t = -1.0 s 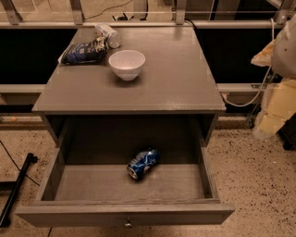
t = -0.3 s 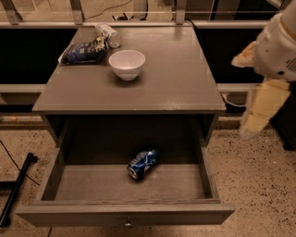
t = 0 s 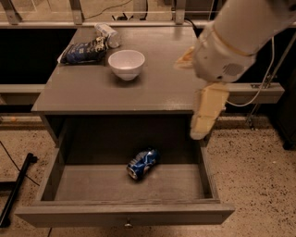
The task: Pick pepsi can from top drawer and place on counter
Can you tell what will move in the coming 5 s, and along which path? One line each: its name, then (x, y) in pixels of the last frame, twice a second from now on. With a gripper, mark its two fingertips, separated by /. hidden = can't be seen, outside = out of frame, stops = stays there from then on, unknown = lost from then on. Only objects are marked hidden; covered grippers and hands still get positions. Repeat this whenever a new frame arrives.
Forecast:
blue pepsi can: (143, 163) (143, 163) (143, 163) (143, 163) (143, 163) (143, 163) (143, 163) (143, 163) (143, 163) (141, 161) (138, 149)
robot gripper with yellow fingers: (175, 65)/(196, 137) (130, 78)/(159, 148) (126, 80)/(157, 149) (122, 97)/(164, 155) (122, 106)/(167, 156) (118, 119)/(165, 161) (111, 136)/(161, 165) (110, 148)/(155, 170) (117, 157)/(148, 172) (123, 160)/(147, 171) (122, 151)/(145, 162)

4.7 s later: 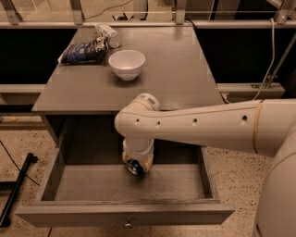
blue pepsi can: (140, 160) (137, 143) (134, 127) (128, 113) (115, 104) (103, 96) (92, 89) (84, 85) (82, 81) (79, 81) (82, 86)
robot gripper with yellow fingers: (125, 161)/(147, 171) (121, 146)/(145, 157) (117, 131)/(142, 143) (109, 118)/(136, 132) (95, 110)/(124, 124) (82, 102)/(112, 116) (70, 94)/(101, 108) (62, 87)/(94, 101) (61, 83)/(91, 96) (56, 79)/(89, 95) (51, 77)/(100, 96)

